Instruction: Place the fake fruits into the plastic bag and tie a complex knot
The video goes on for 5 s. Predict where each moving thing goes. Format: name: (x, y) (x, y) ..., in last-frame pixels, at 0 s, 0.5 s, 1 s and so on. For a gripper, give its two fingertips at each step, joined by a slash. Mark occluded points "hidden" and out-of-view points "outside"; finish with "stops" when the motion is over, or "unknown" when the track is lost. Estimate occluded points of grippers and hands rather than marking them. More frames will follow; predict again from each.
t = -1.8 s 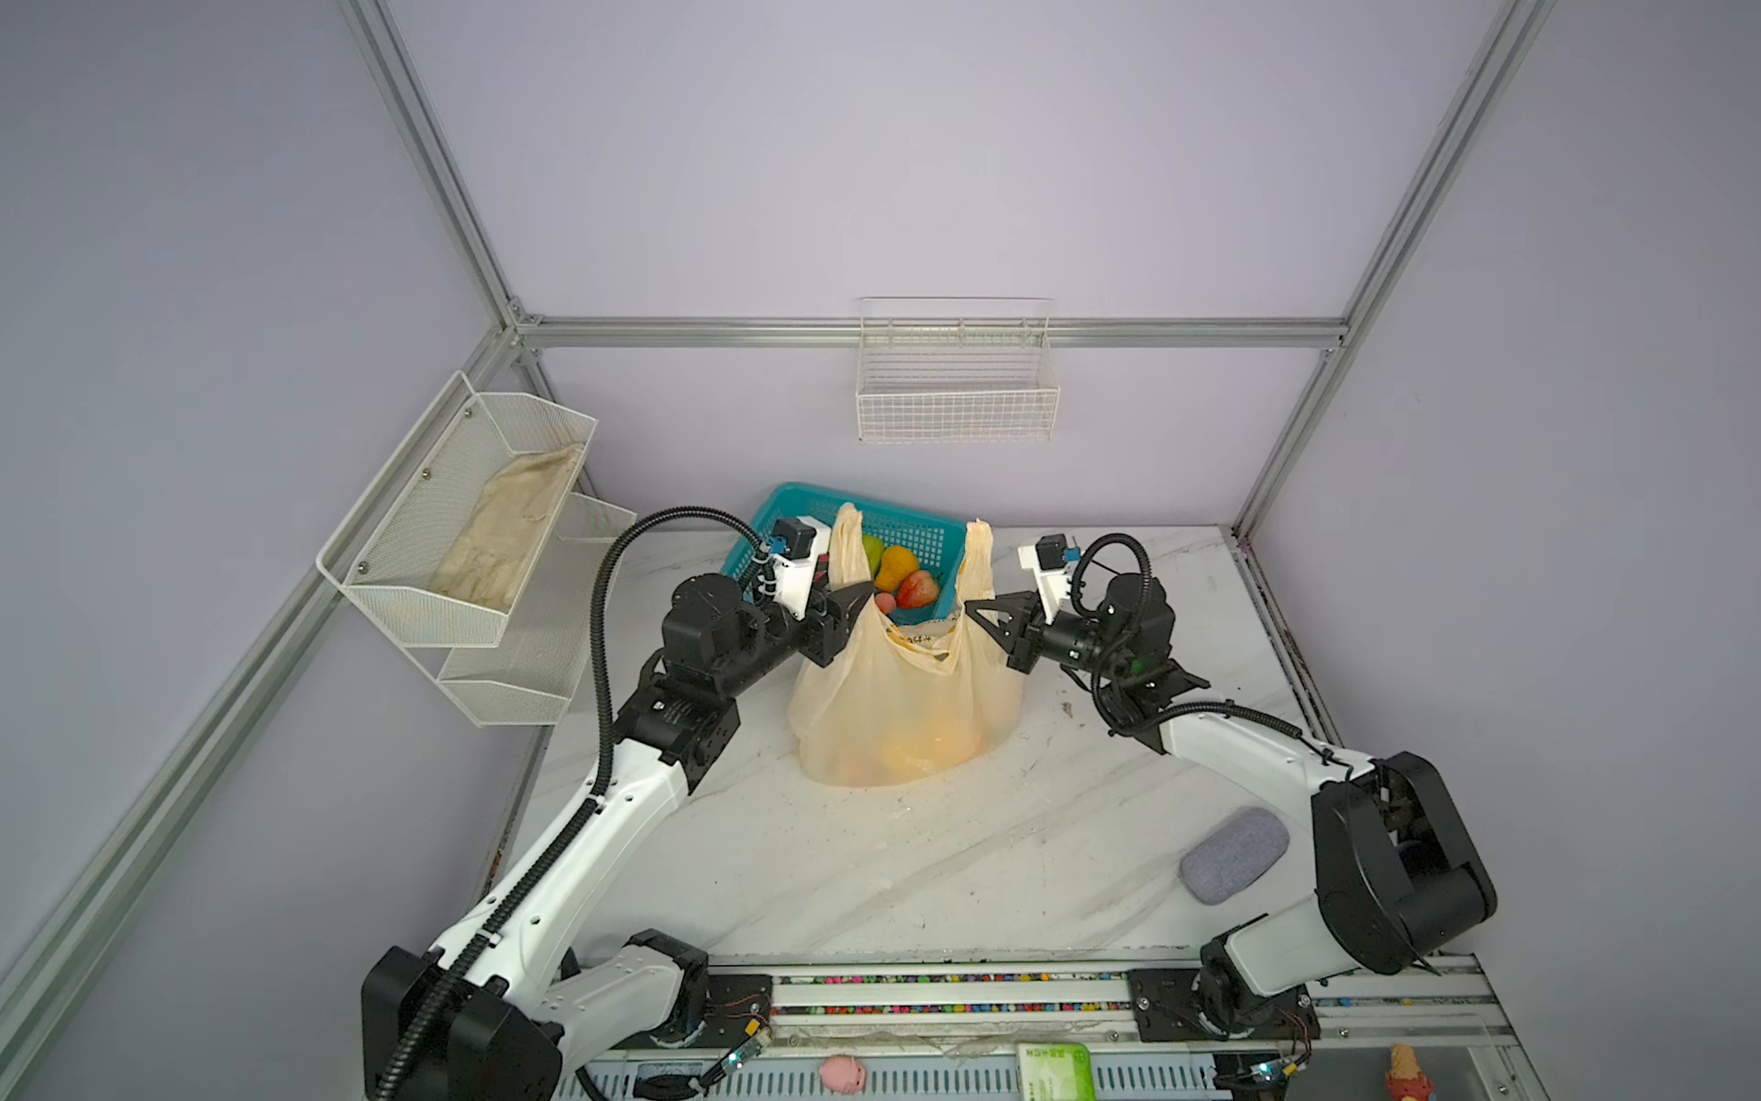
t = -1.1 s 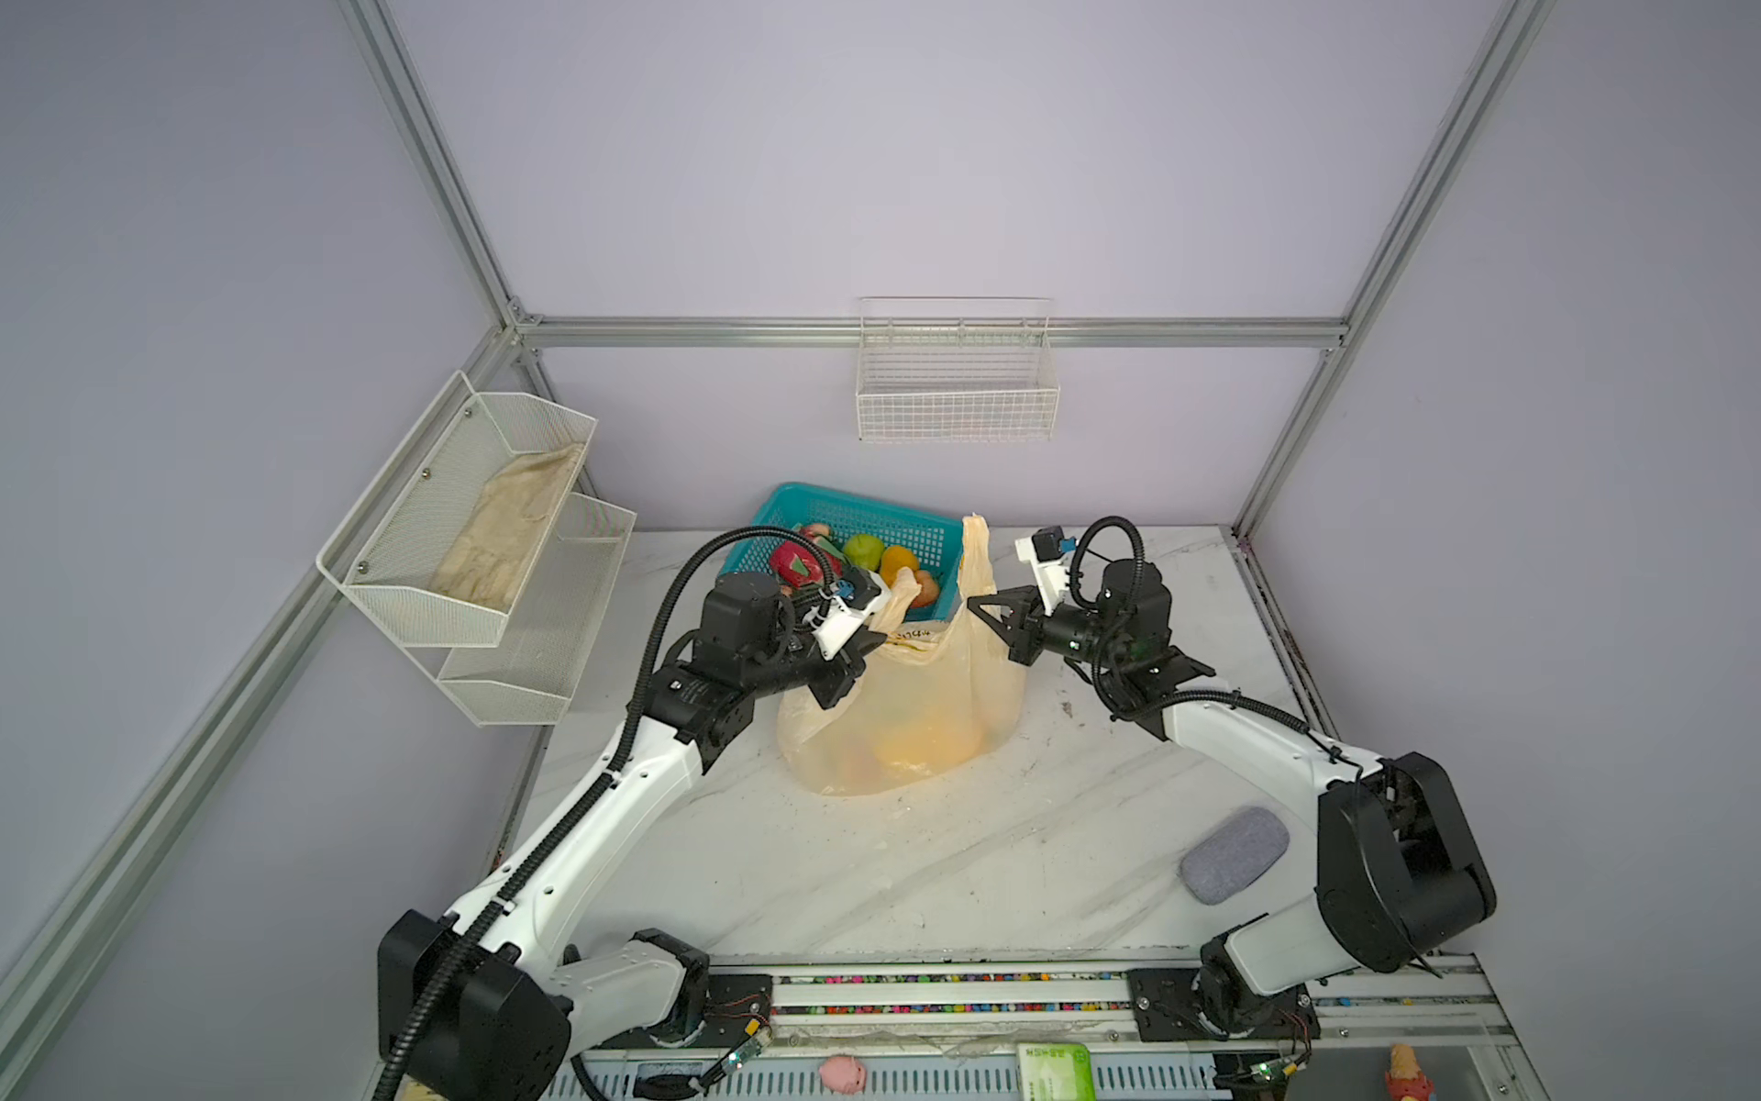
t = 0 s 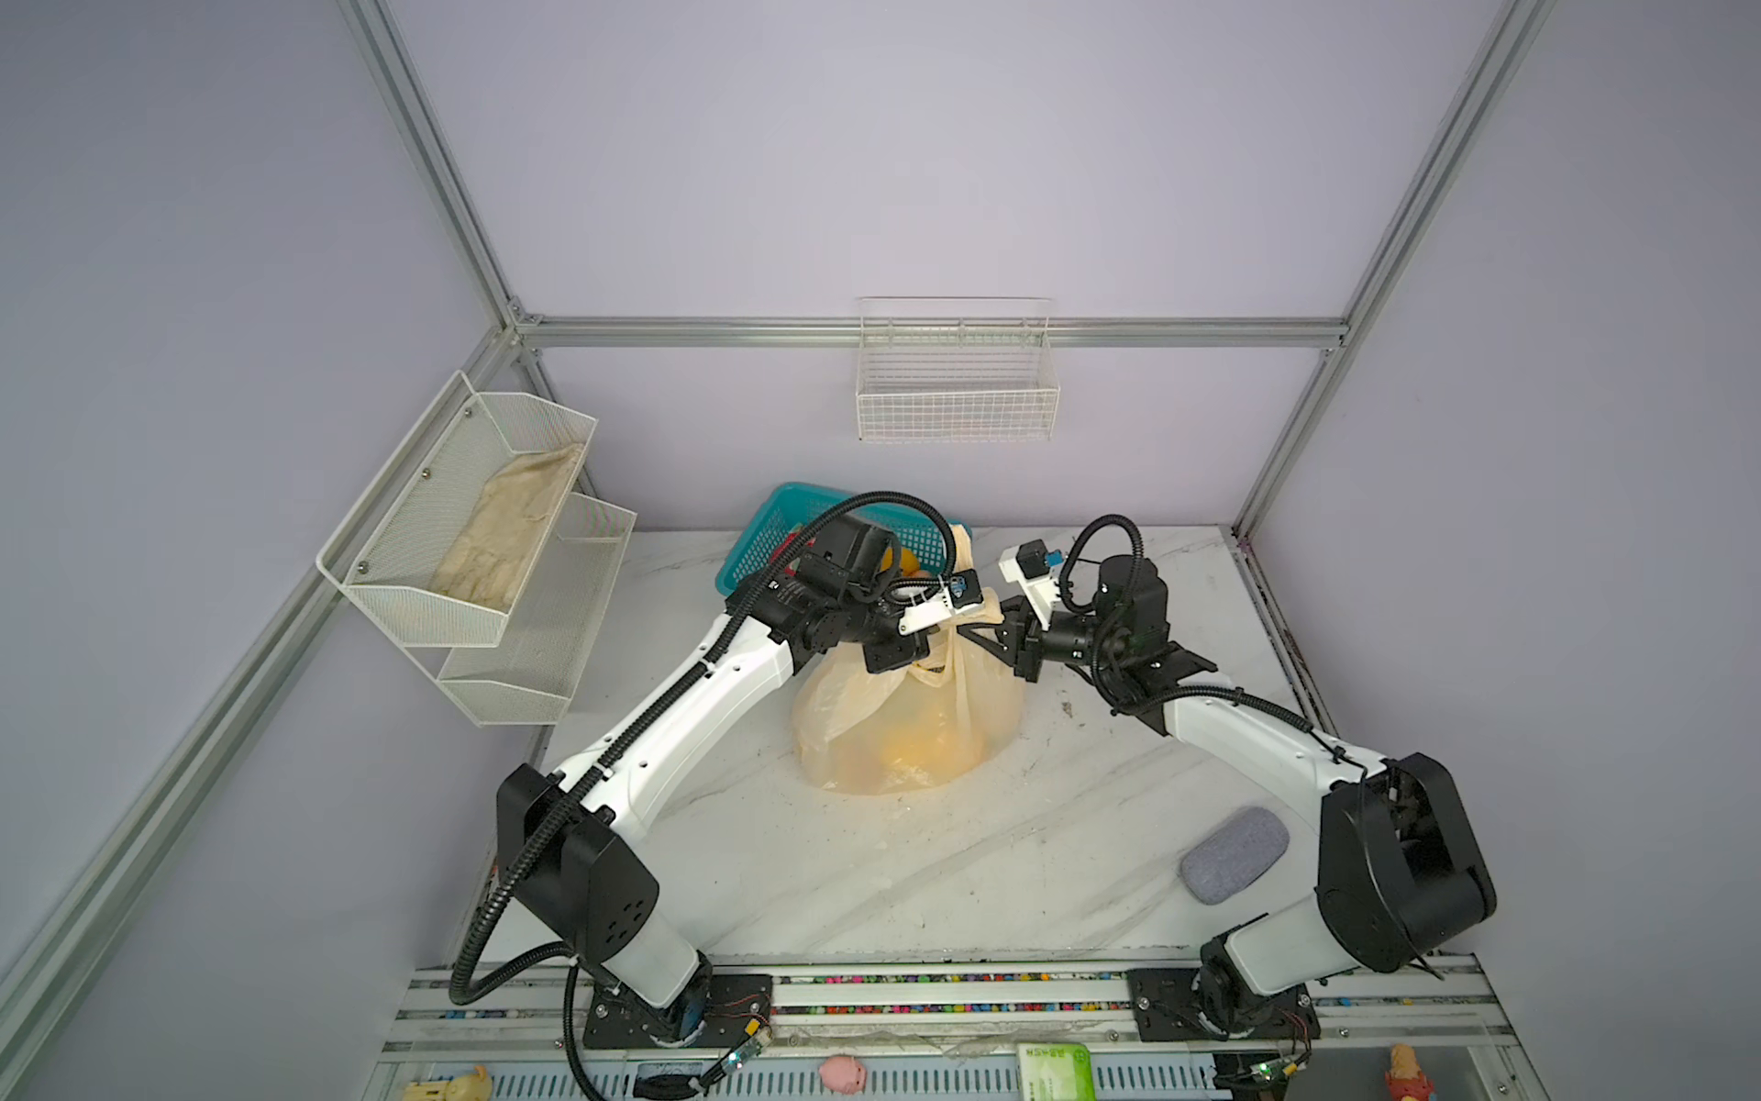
robot's left gripper: (938, 628)/(938, 630) (940, 627)/(940, 628) (950, 639)/(951, 640) (951, 637)/(951, 639) (956, 630)/(957, 631) (949, 604)/(961, 638) (917, 553)/(944, 598) (954, 578)/(967, 610) (961, 603)/(962, 604) (959, 634)/(960, 635) (963, 626)/(964, 627)

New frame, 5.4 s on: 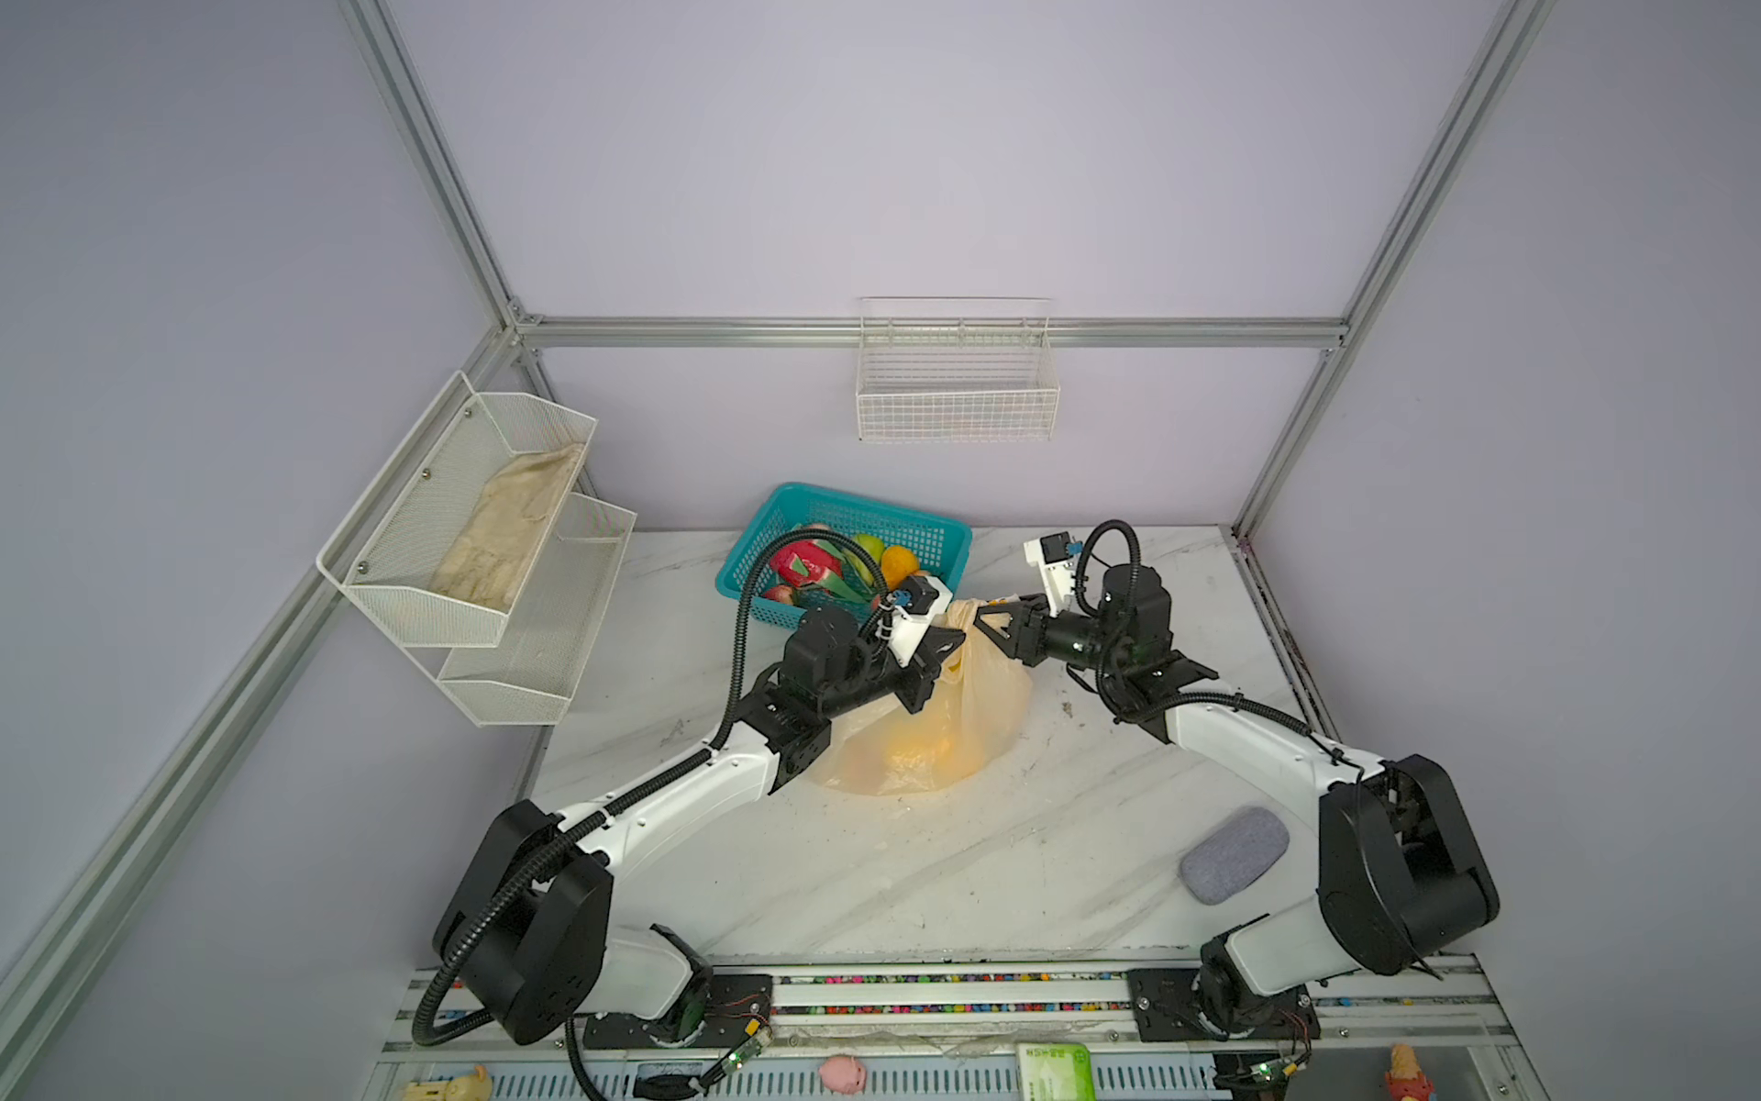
robot's left gripper: (964, 636)/(965, 637) (969, 643)/(970, 644) (970, 642)/(971, 643) (969, 647)/(970, 649) (969, 650)/(970, 651) (954, 655)/(969, 674) (924, 627)/(955, 666) (948, 587)/(974, 647) (953, 614)/(967, 665) (947, 615)/(958, 650) (943, 566)/(970, 622)

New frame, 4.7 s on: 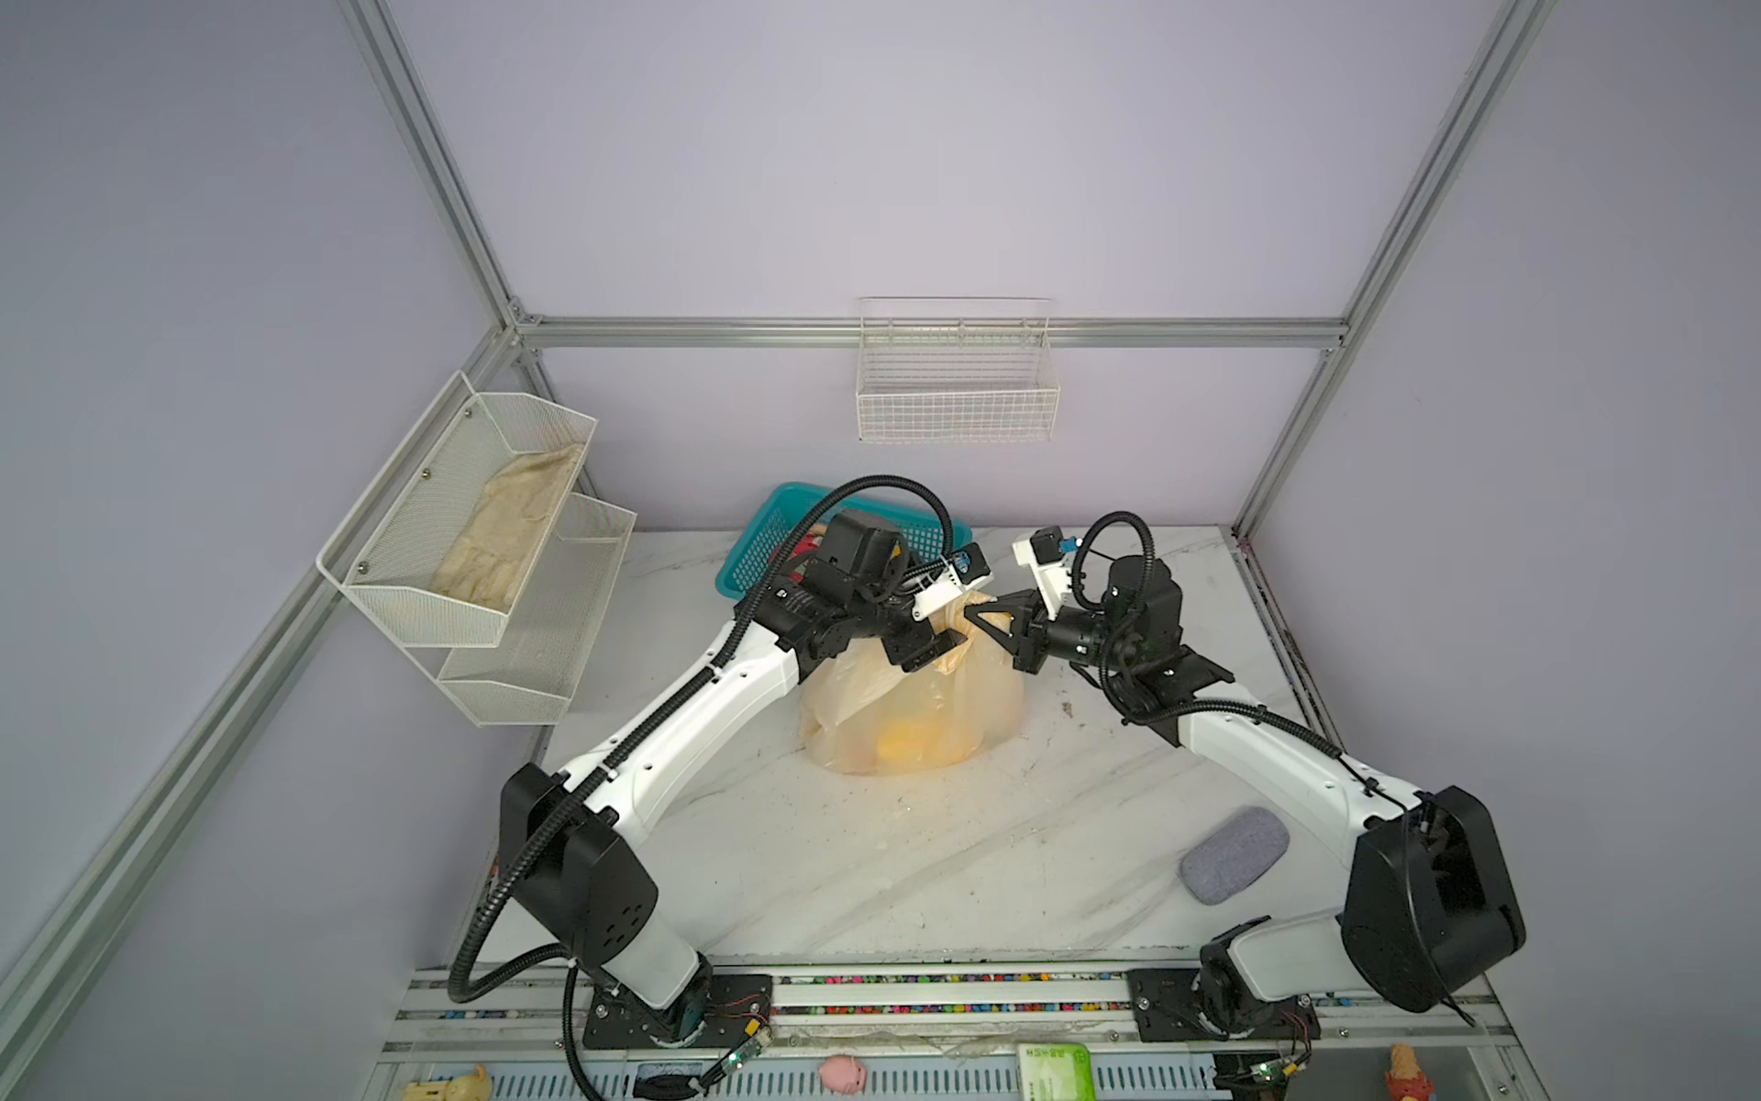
robot's left gripper: (942, 585)/(965, 639) (939, 569)/(965, 624) (928, 587)/(950, 632) (899, 593)/(926, 644) (906, 591)/(931, 633) (915, 600)/(920, 608) (914, 630)/(916, 631) (902, 628)/(927, 647) (895, 589)/(938, 643) (921, 581)/(955, 640) (918, 585)/(937, 620)

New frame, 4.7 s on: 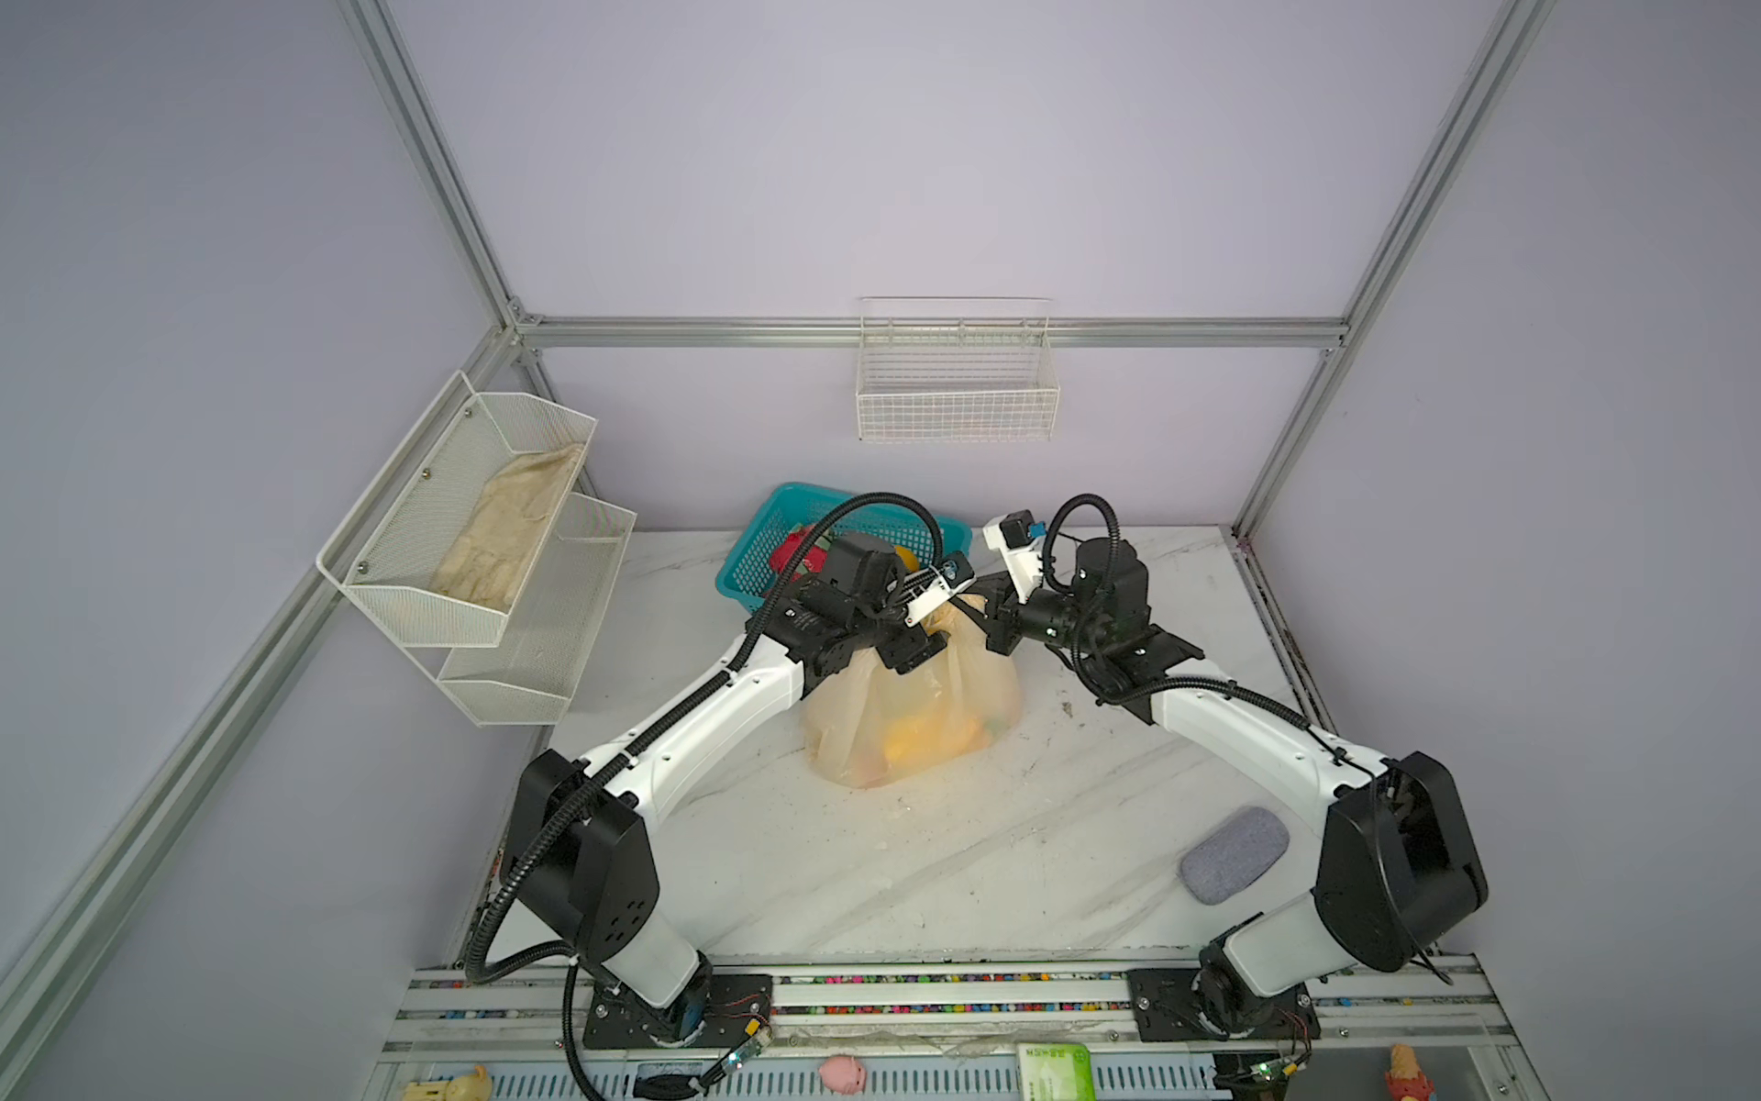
robot's left gripper: (919, 584)/(947, 635) (915, 581)/(932, 609) (916, 596)/(925, 612) (922, 608)/(922, 609) (921, 605)/(922, 606) (925, 603)/(926, 604) (925, 604)/(926, 605) (923, 603)/(924, 604) (910, 599)/(919, 620) (895, 612)/(901, 625) (898, 599)/(899, 600)

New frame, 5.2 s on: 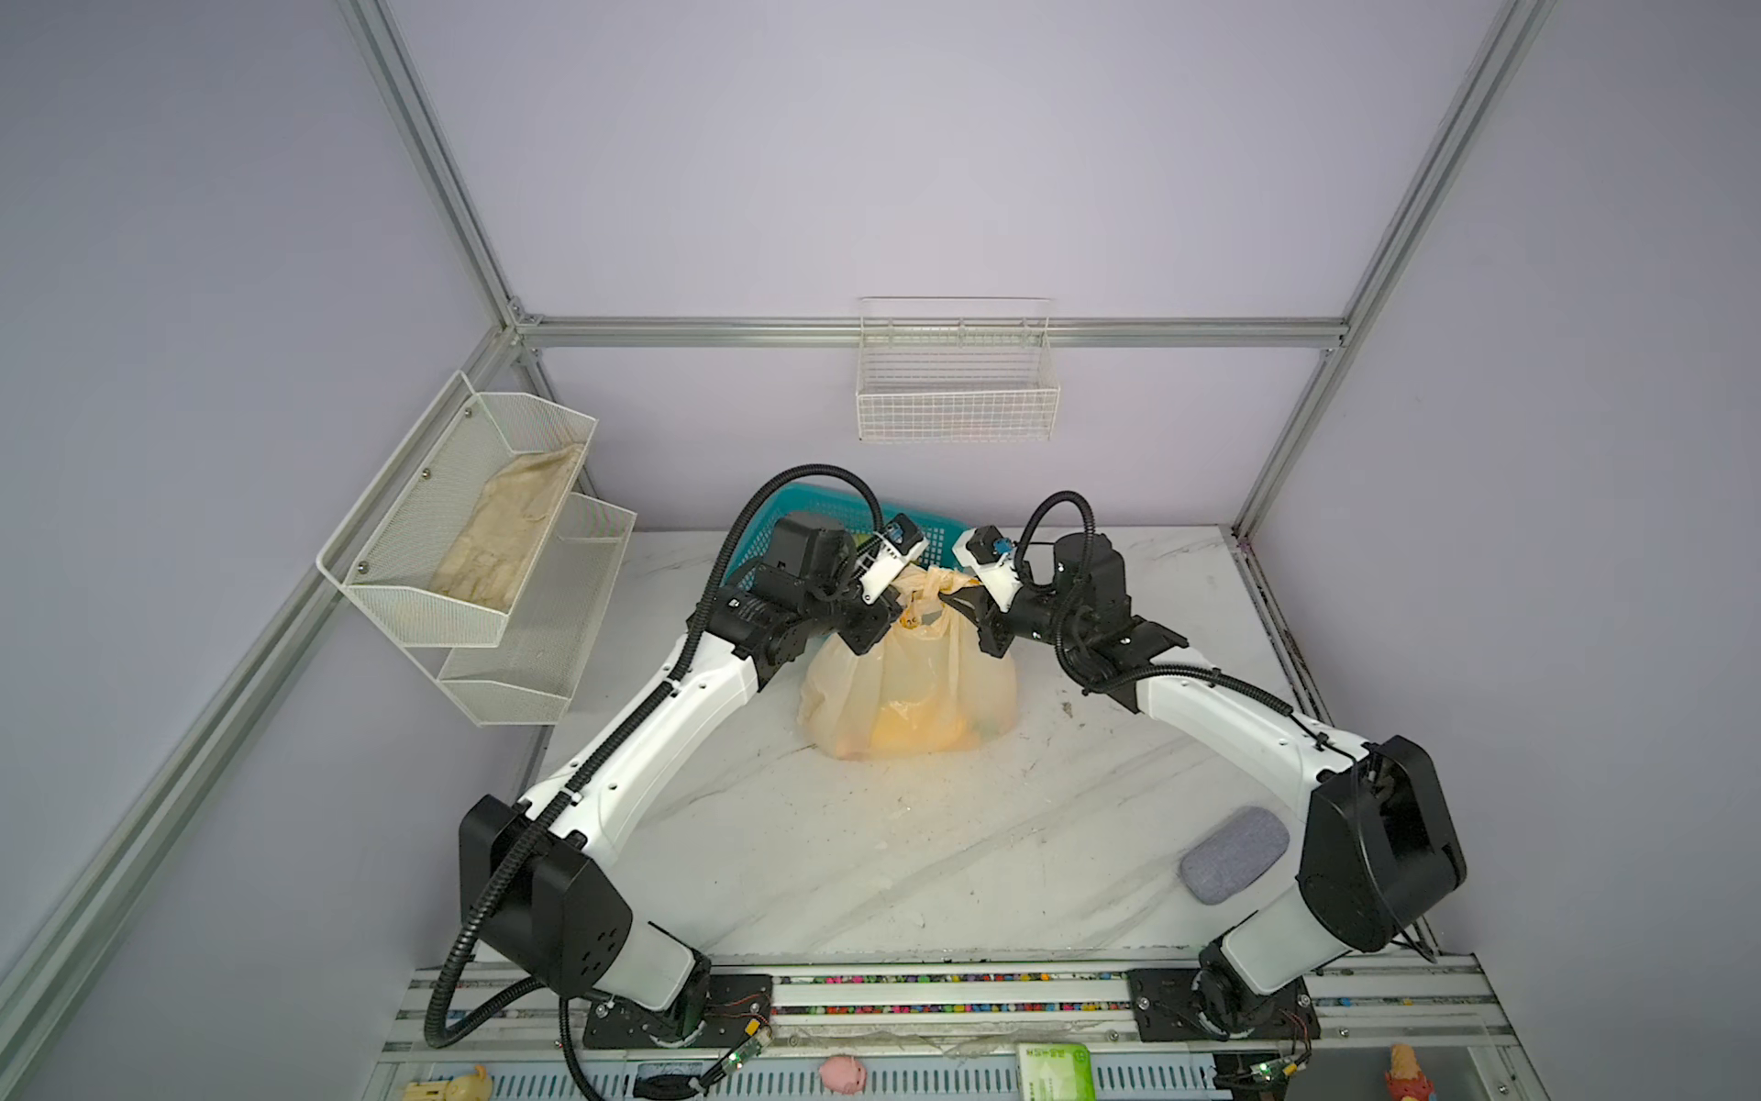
robot's left gripper: (896, 592)/(897, 593) (901, 598)/(902, 599) (883, 583)/(884, 584) (875, 581)/(876, 582) (869, 579)/(870, 580) (873, 590)/(874, 590) (881, 607)/(881, 608) (898, 621)/(900, 621) (927, 634)/(929, 634) (934, 644)/(957, 659) (880, 634)/(919, 655)
robot's right gripper: (943, 592)/(944, 591) (940, 573)/(941, 573) (925, 588)/(926, 587) (912, 597)/(913, 596) (908, 604)/(908, 603) (906, 597)/(906, 596) (906, 588)/(907, 587) (917, 588)/(918, 588) (905, 587)/(906, 586) (932, 588)/(932, 587) (930, 601)/(930, 599)

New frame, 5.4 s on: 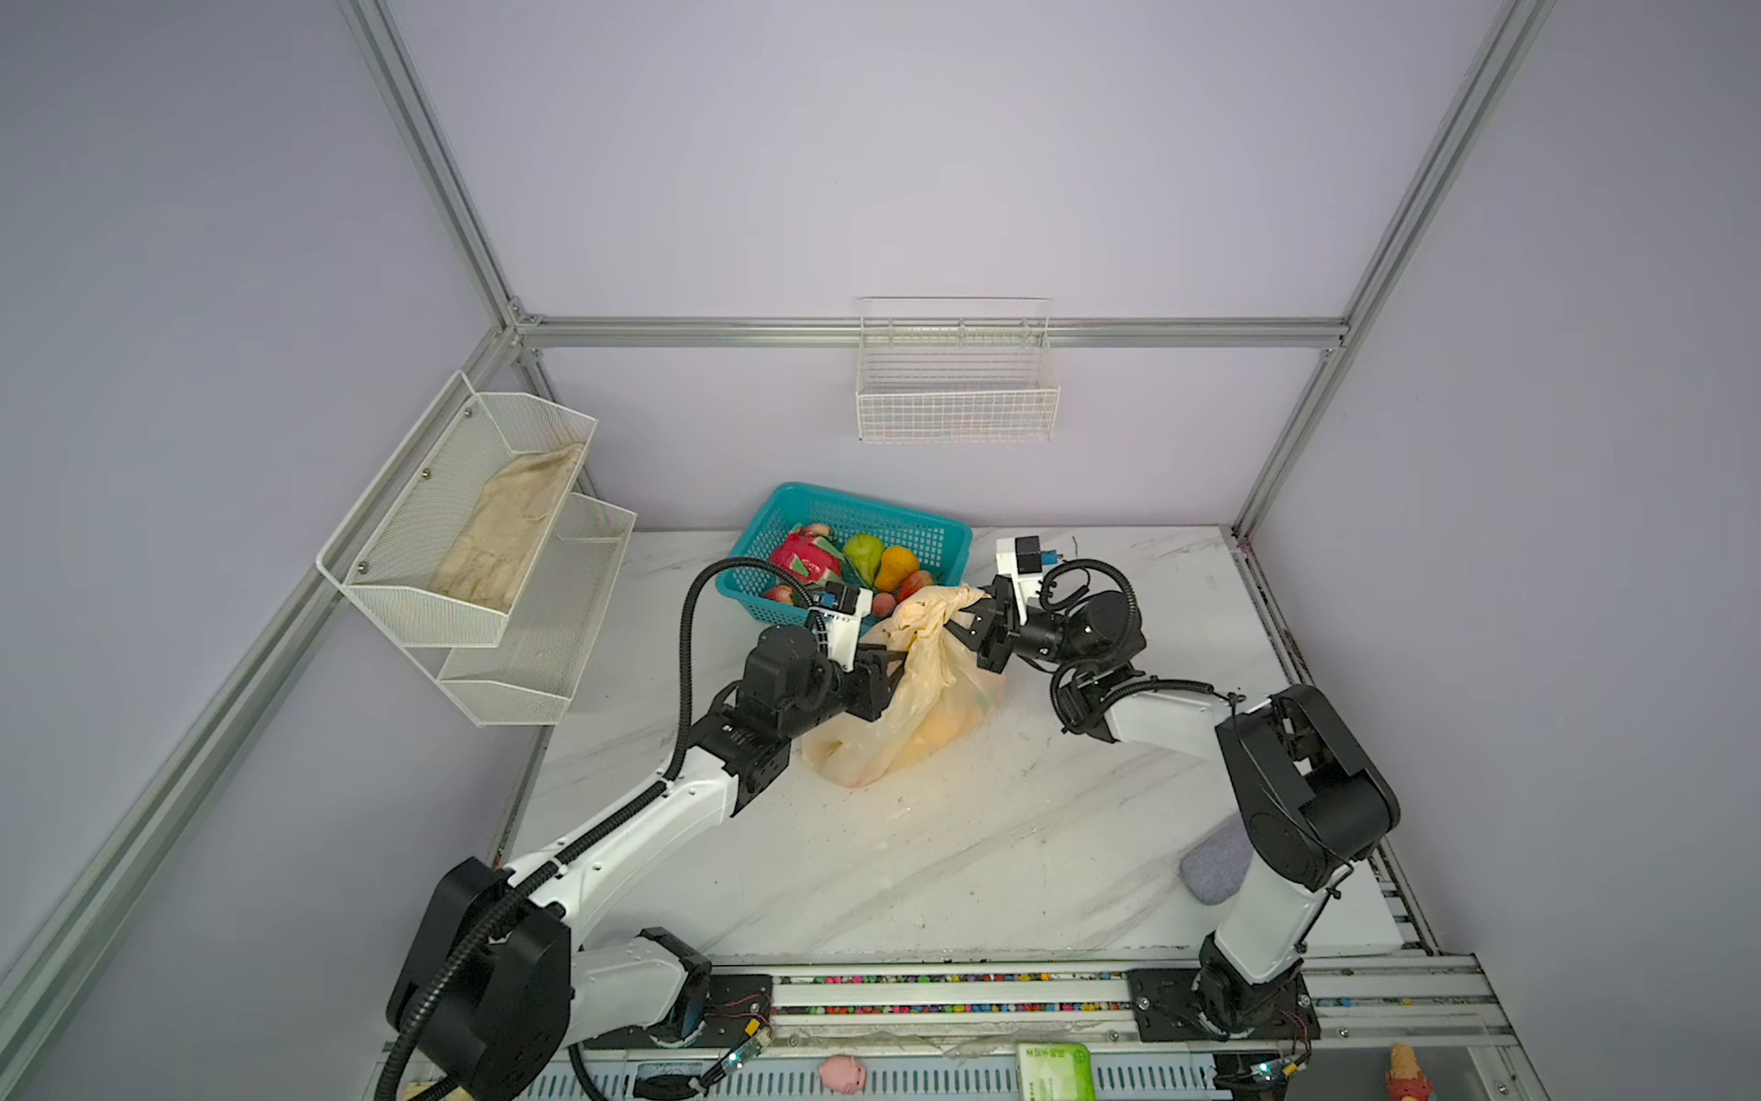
robot's left gripper: (888, 650)/(910, 657) (900, 640)/(922, 647) (891, 629)/(925, 639) (872, 617)/(895, 624) (906, 617)/(921, 621) (914, 606)/(929, 610) (921, 608)/(932, 610) (924, 608)/(925, 608) (921, 603)/(921, 603) (914, 588)/(915, 588) (915, 587)/(916, 587)
robot's right gripper: (924, 605)/(924, 604) (903, 619)/(903, 618) (920, 607)/(920, 606) (933, 609)/(933, 608) (933, 610)/(933, 609) (933, 610)/(933, 609) (932, 610)/(932, 609) (931, 611)/(932, 610) (932, 609)/(932, 608) (935, 617)/(943, 598) (950, 628)/(981, 588)

